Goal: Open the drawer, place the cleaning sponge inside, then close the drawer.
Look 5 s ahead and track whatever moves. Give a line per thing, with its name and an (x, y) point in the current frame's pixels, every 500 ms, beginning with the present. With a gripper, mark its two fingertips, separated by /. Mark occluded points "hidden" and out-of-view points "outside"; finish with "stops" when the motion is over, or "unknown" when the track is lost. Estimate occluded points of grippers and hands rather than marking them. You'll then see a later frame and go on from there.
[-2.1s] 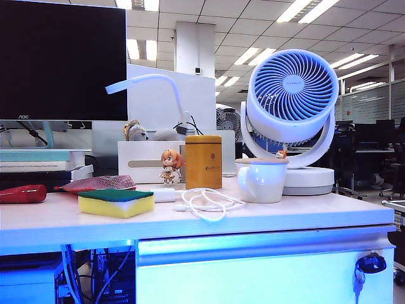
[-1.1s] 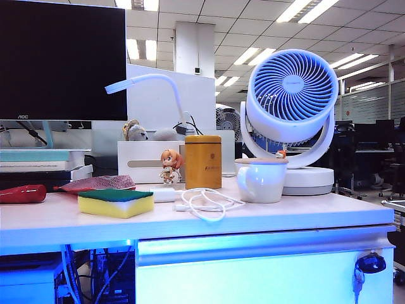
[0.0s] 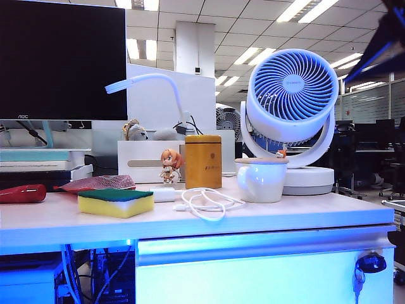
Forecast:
white desk drawer: (265, 270) (265, 270) (265, 270) (265, 270) (265, 270) (265, 270) (265, 270) (261, 270) (257, 270) stops
robot's right gripper: (345, 79)/(345, 80) (349, 123)/(349, 124) (335, 161)/(351, 195) (321, 163)/(340, 219) (317, 181)/(334, 233) (315, 200)/(333, 251) (310, 198)/(326, 245) (304, 195)/(319, 242) (299, 191)/(313, 236) stops

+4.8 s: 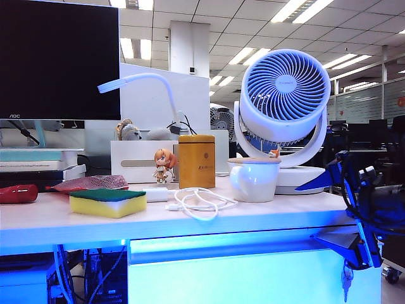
robot's right gripper: (297, 191)/(311, 237) (292, 191)/(305, 238) (295, 191)/(308, 239) (302, 192)/(317, 238) (304, 192)/(318, 238) (301, 192)/(316, 238) (298, 192)/(313, 238) (305, 193)/(322, 241) (329, 200)/(346, 248) (321, 191)/(335, 236) (318, 190)/(331, 234)

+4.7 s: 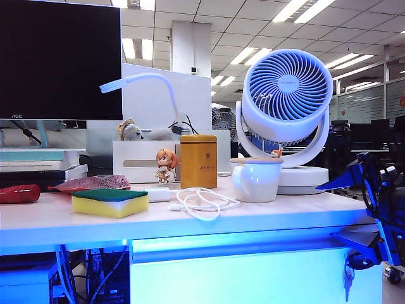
white desk drawer: (257, 270) (258, 270) (260, 271) (263, 272) stops
robot's right gripper: (320, 190)/(333, 235) (315, 191)/(328, 235) (316, 190)/(331, 236) (324, 196)/(342, 245) (332, 204)/(352, 253) (331, 204)/(349, 251) (327, 194)/(342, 241) (324, 193)/(341, 239) (330, 192)/(350, 241) (332, 147)/(349, 193) (338, 40)/(352, 86)

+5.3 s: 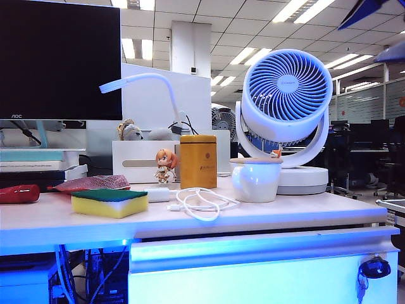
robot's right gripper: (338, 26)/(372, 59) outside/(330, 31) (333, 52)/(335, 52) (356, 181)/(356, 181) (343, 216)/(344, 216) (342, 221)/(342, 221) (340, 229)/(340, 229) (338, 229)/(339, 229) (346, 237)/(346, 237) (360, 241)/(361, 241) (365, 229)/(366, 229)

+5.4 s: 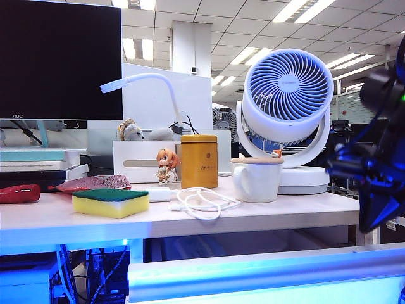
white desk drawer: (272, 278) (273, 279) (277, 283) (280, 287) (282, 290) stops
robot's left gripper: outside outside outside outside outside outside outside outside outside (125, 127)/(167, 124) (123, 196)/(166, 197)
robot's right gripper: (362, 231)/(362, 231) (363, 256)/(363, 256) (379, 274)/(379, 274) (403, 295)/(403, 295) outside outside (399, 250)/(400, 250) (368, 91)/(369, 91) outside outside outside

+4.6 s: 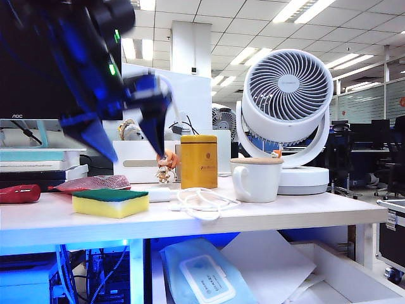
yellow and green sponge: (110, 203) (113, 202) (121, 199) (165, 157) (236, 167) (271, 232) (287, 274) (313, 303) stops
robot's left gripper: (125, 158)/(167, 155) (128, 203)/(160, 205) (141, 205)/(142, 205) (170, 144)/(171, 144) (242, 146)/(243, 146) (284, 231)/(286, 231) (295, 262)/(298, 261) (295, 236)/(323, 225) (307, 153)/(308, 153) outside outside
robot's right gripper: outside outside outside outside outside outside outside outside outside outside (369, 87)/(369, 87)

